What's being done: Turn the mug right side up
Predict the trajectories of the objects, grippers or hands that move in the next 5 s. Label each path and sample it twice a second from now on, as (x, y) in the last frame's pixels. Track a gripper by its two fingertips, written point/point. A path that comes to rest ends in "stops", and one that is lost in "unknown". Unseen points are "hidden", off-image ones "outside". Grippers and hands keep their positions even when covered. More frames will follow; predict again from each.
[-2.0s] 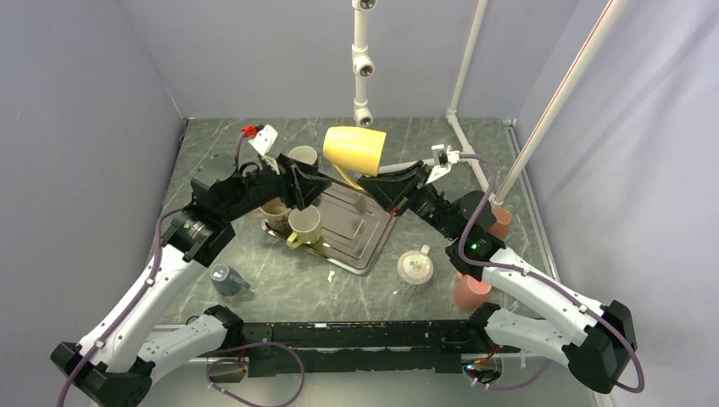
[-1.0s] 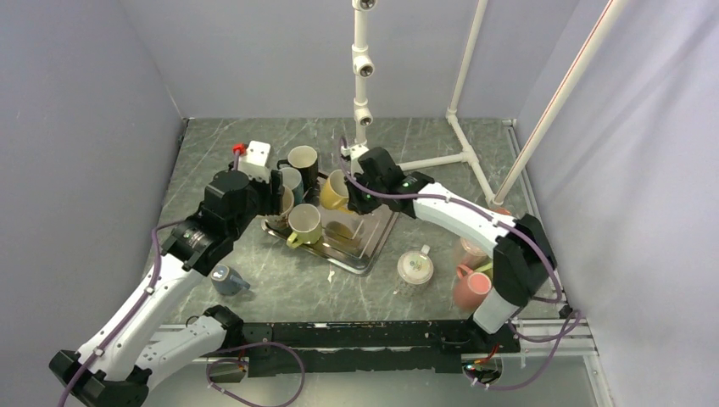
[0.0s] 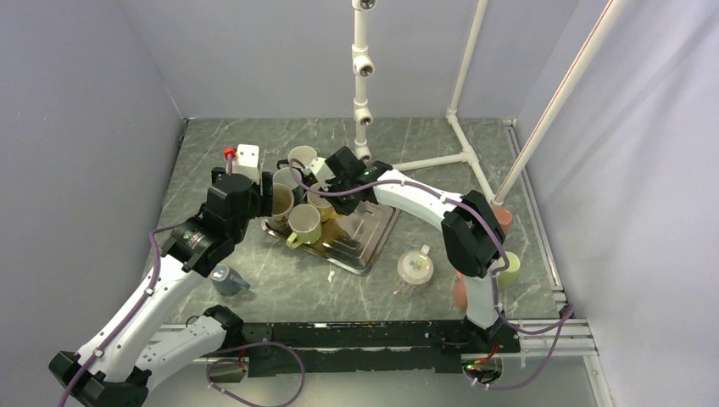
robot's left gripper: (237, 188)/(266, 190) (234, 188)/(264, 190) (234, 188)/(263, 189) (235, 188)/(265, 190) (239, 189)/(268, 191) (240, 193)/(270, 193) (242, 195)/(272, 196) (243, 196)/(273, 196) (251, 198)/(285, 200) (230, 227)/(265, 216) (228, 280)/(244, 254)
robot's right gripper: (338, 211)/(340, 209) (332, 211)/(335, 206) (325, 204)/(327, 200) (320, 207)/(327, 197) (334, 196)/(340, 190) (341, 197)/(344, 195) (325, 205)/(328, 203) (322, 213)/(329, 208) (350, 195)/(365, 189) (384, 215)/(409, 210) (381, 221)/(405, 216)

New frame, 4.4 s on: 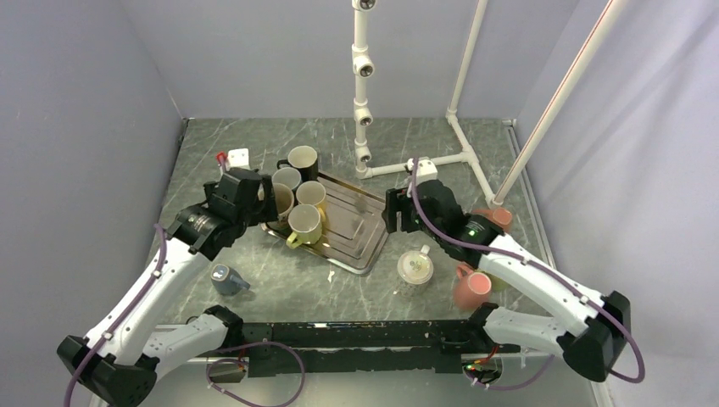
blue patterned mug: (228, 281) (228, 281) (228, 281) (227, 283) (223, 285) (233, 249) (249, 194) (274, 168) (296, 158) (318, 148) (322, 145)
robot's left gripper: (234, 211)/(270, 206) (226, 268)/(247, 244) (233, 292)/(240, 272) (231, 292)/(235, 276) (231, 283)/(231, 283) (222, 255)/(222, 254) (239, 201)/(240, 201) (305, 168)/(306, 168) (323, 164)/(323, 164) (316, 167)/(316, 167) (306, 171)/(315, 171)
robot's right gripper: (383, 214)/(408, 207) (381, 220)/(406, 216) (380, 222)/(403, 217) (376, 220)/(398, 216) (376, 219)/(398, 216) (369, 218)/(389, 216) (354, 206)/(372, 206) (327, 200)/(333, 197) (326, 183)/(327, 181) (320, 170)/(319, 170) (317, 170)/(317, 170)

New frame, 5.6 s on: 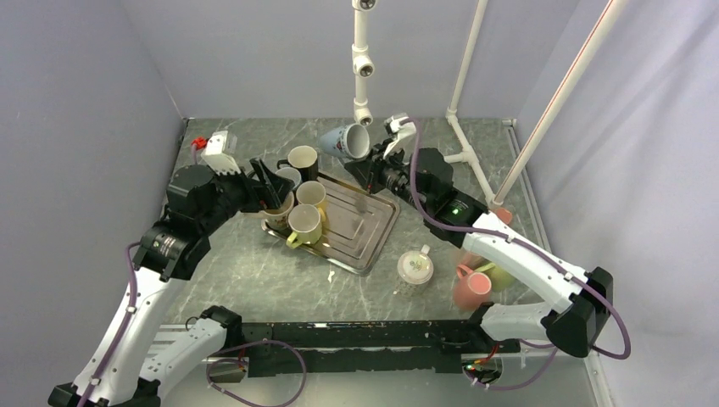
blue patterned mug: (345, 142) (349, 175) (338, 178) (331, 178) stops
robot's left gripper: (264, 183)/(292, 181) (248, 188)/(280, 186) (248, 190)/(281, 189) (246, 189)/(278, 186) (243, 190)/(276, 186) (242, 191)/(275, 188) (243, 191)/(275, 188) (250, 195)/(282, 194) (277, 199)/(302, 204) (282, 207)/(306, 210) (289, 213)/(311, 215)
robot's right gripper: (348, 163)/(351, 162) (358, 193)/(361, 191) (347, 189)/(349, 188) (344, 192)/(346, 190) (340, 191)/(342, 189) (336, 191)/(338, 189) (333, 192)/(341, 184) (352, 196)/(364, 187) (413, 225)/(429, 221) (449, 227)/(471, 229) (426, 246)/(444, 249)

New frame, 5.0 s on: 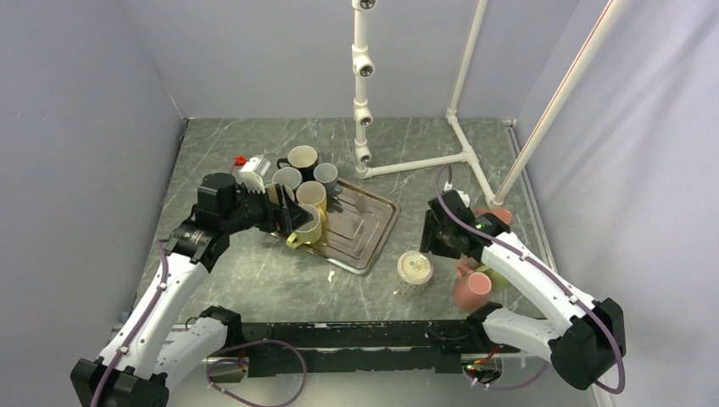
white floral mug with orange interior: (416, 266) (406, 272) (396, 278) (395, 278) (395, 279) (395, 279) (392, 265) (379, 242) (367, 223) (366, 231) (362, 239)
robot's left gripper: (291, 213)/(312, 216) (304, 222)/(322, 225) (324, 236)/(344, 241) (295, 219)/(321, 221) (288, 219)/(315, 220) (288, 222)/(316, 222) (288, 223)/(315, 219) (312, 219)/(334, 207) (330, 199)/(351, 207) (351, 186)/(355, 207) (363, 211)/(359, 226)
robot's right gripper: (423, 248)/(439, 251) (389, 255)/(402, 257) (371, 253)/(385, 250) (377, 264)/(392, 257) (377, 270)/(387, 263) (379, 269)/(383, 266) (383, 252)/(387, 248) (378, 222)/(382, 219) (372, 209)/(377, 206) (373, 217)/(377, 213) (370, 222)/(373, 218)

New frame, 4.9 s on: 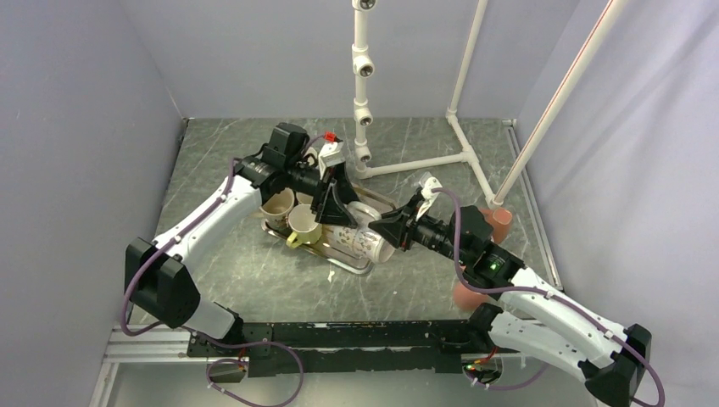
white floral mug with orange interior: (362, 238) (361, 246) (360, 247) (355, 238) (351, 239) (347, 241) (347, 239) (353, 234) (352, 232) (352, 227) (352, 214)
robot's left gripper: (362, 208)/(358, 225) (365, 223)/(359, 235) (363, 227)/(362, 231) (355, 218)/(359, 220) (345, 220)/(349, 222) (351, 226)/(355, 228) (357, 220)/(363, 223) (355, 212)/(368, 217) (330, 179)/(355, 185) (284, 189)/(312, 194) (278, 188)/(306, 194)
robot's right gripper: (371, 221)/(374, 217) (368, 226)/(370, 222) (369, 225)/(373, 221) (385, 204)/(406, 196) (390, 211)/(405, 214) (395, 215)/(410, 220) (397, 222)/(412, 226) (388, 228)/(405, 232) (356, 249)/(378, 245) (347, 242)/(369, 239) (343, 224)/(364, 222)

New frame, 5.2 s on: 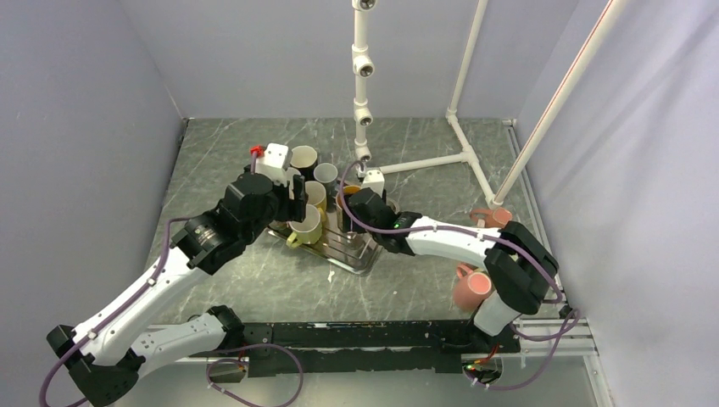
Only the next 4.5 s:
white floral mug with orange interior: (352, 208) (352, 201) (348, 195) (347, 192) (351, 197) (351, 197) (349, 194) stops
robot's right gripper: (344, 217)/(366, 214) (343, 213)/(364, 210) (340, 205)/(360, 204) (340, 206)/(360, 204) (352, 221)/(366, 219) (348, 219)/(360, 216) (346, 219)/(358, 216) (344, 215)/(356, 212) (341, 216)/(356, 211) (364, 200)/(383, 197)

